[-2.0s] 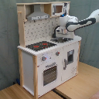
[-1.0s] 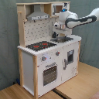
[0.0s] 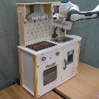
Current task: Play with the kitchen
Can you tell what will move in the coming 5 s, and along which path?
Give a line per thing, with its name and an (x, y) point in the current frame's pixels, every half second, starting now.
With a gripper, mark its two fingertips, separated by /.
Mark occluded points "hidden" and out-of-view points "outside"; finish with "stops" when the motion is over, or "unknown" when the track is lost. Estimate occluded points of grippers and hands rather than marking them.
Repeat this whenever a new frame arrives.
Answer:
gripper: (56, 30)/(63, 32) (56, 28)/(64, 30) (56, 27)/(64, 30) (55, 27)/(64, 31) (54, 28)/(63, 32) (53, 29)/(62, 34) (52, 31)/(60, 36) (51, 32)/(59, 37) (52, 34)/(60, 38) (52, 38)/(60, 40) (52, 43)/(60, 44)

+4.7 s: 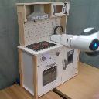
gripper: (52, 39)/(60, 41) (53, 45)/(60, 46) (55, 51)/(61, 51) (59, 57)/(64, 56) (61, 60)/(67, 59) (63, 62)/(68, 61) (65, 63)/(70, 63) (64, 60)/(69, 61) (64, 59)/(69, 61) (62, 57)/(67, 58) (61, 56)/(67, 56)

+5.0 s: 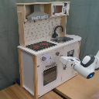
gripper: (61, 56)/(67, 56) (60, 54)/(66, 53) (60, 52)/(67, 51) (61, 52)/(68, 50) (61, 52)/(67, 50) (59, 53)/(65, 51) (57, 55)/(63, 52) (55, 55)/(60, 52) (54, 55)/(59, 53) (57, 54)/(57, 54) (57, 54)/(57, 54)

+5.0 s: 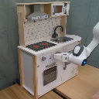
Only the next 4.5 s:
gripper: (57, 54)/(57, 54) (57, 54)/(57, 54) (57, 54)/(57, 54) (57, 54)/(57, 54) (57, 54)/(57, 54) (57, 54)/(57, 54) (57, 54)/(57, 54) (56, 52)/(57, 55) (56, 51)/(58, 57) (59, 51)/(60, 57)

